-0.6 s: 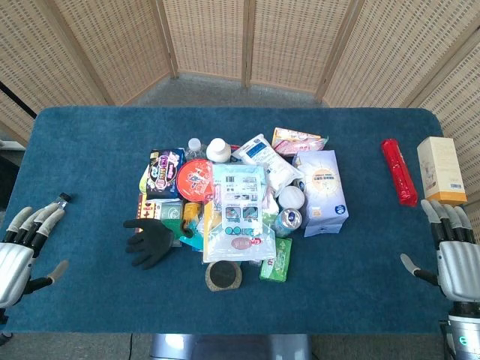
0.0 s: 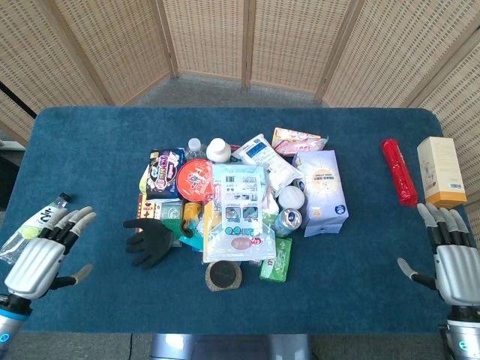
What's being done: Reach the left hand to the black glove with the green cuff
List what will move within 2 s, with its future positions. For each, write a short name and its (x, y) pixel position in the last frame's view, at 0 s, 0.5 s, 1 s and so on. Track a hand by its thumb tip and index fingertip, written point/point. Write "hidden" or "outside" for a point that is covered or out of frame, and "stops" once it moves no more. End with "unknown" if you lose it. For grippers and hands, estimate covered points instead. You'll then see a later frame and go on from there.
black glove with green cuff: (155, 241) (155, 241) (154, 239) (148, 236) (98, 210)
left robot hand: (90, 267)/(94, 214) (142, 270)/(156, 220) (157, 262)/(174, 214) (160, 244)/(165, 224) (117, 213)/(103, 190)
right robot hand: (400, 260)/(420, 205) (410, 263)/(433, 208) (425, 265)/(457, 211) (429, 268)/(464, 214) (421, 266)/(452, 212)

